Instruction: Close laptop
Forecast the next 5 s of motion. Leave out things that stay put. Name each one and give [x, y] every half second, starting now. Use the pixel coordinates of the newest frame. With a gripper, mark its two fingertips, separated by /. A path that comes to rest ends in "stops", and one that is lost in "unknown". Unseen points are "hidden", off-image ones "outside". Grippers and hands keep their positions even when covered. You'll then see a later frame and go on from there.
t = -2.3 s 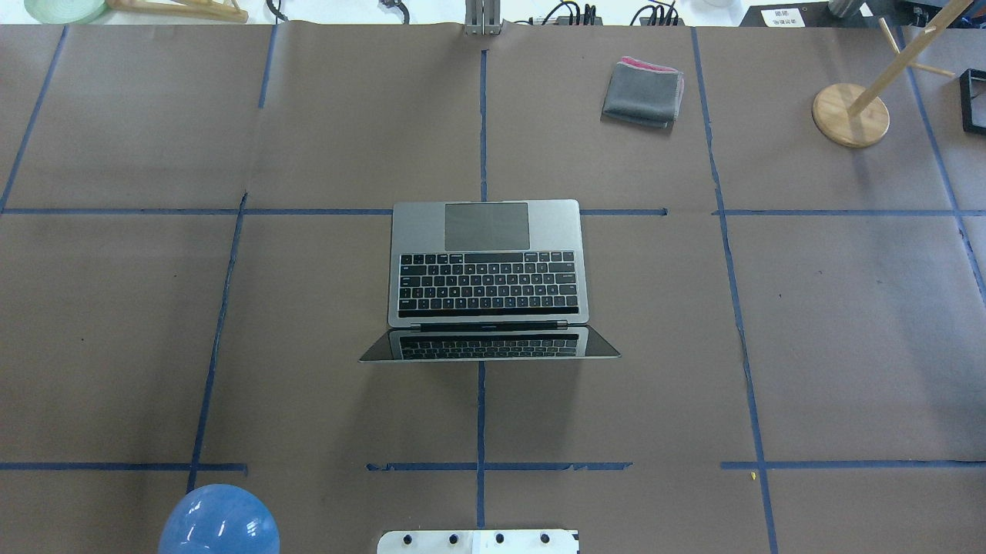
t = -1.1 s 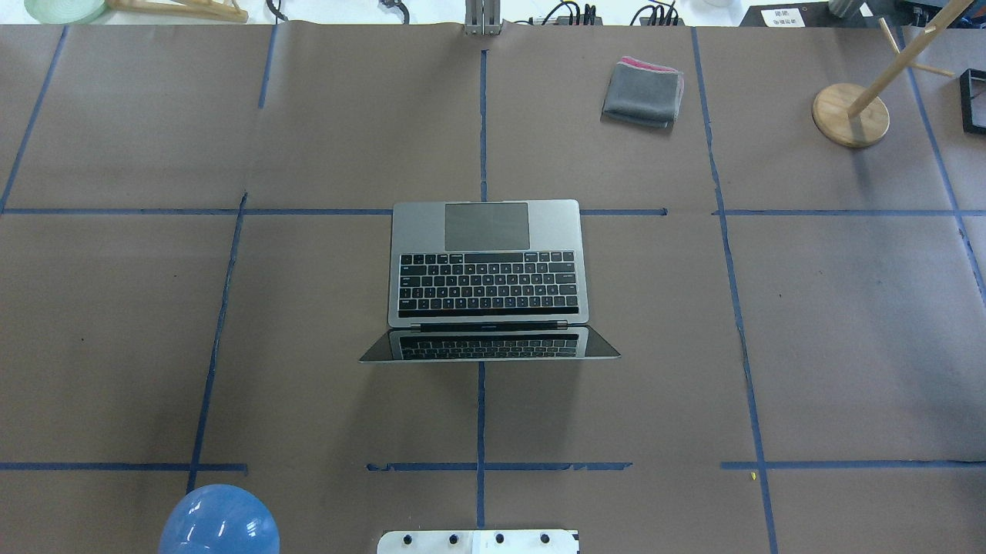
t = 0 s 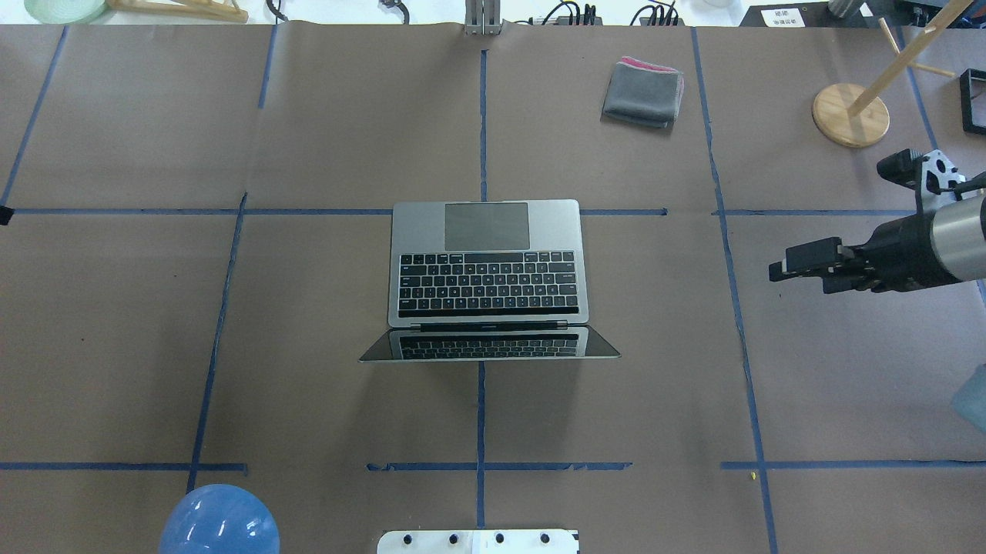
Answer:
robot's left gripper: outside/[16, 217] [84, 264]/[115, 274] [170, 317]/[197, 322] [269, 351]/[270, 351] [344, 379]/[344, 379] [375, 400]/[375, 400] [383, 395]/[384, 395] [383, 387]/[383, 387] [383, 381]/[383, 381] [384, 354]/[385, 354] [395, 320]/[395, 320]
robot's right gripper: [771, 273]/[821, 284] [692, 332]/[743, 343] [668, 397]/[700, 402] [657, 420]/[657, 420] [623, 407]/[623, 407] [604, 398]/[604, 398] [602, 397]/[602, 397] [605, 388]/[605, 388] [607, 374]/[607, 374] [611, 357]/[611, 357] [601, 335]/[601, 335]

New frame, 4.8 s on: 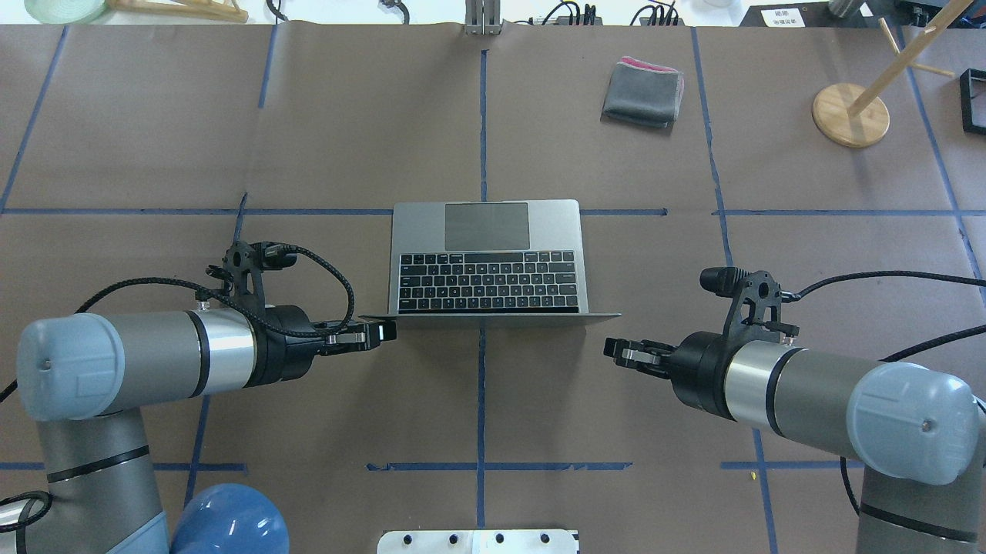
robot's left gripper: [395, 331]/[395, 331] [389, 300]/[389, 300] [399, 276]/[399, 276] [405, 252]/[405, 251] [408, 233]/[409, 233] [407, 228]/[407, 228] [357, 202]/[372, 199] [223, 176]/[281, 178] [10, 146]/[73, 168] outside outside
robot's right gripper: [607, 346]/[607, 346] [600, 306]/[600, 306] [584, 255]/[584, 255] [581, 216]/[581, 216] [577, 197]/[577, 197] [571, 192]/[571, 192] [588, 170]/[616, 179] [668, 151]/[724, 158] [856, 147]/[912, 140] outside outside

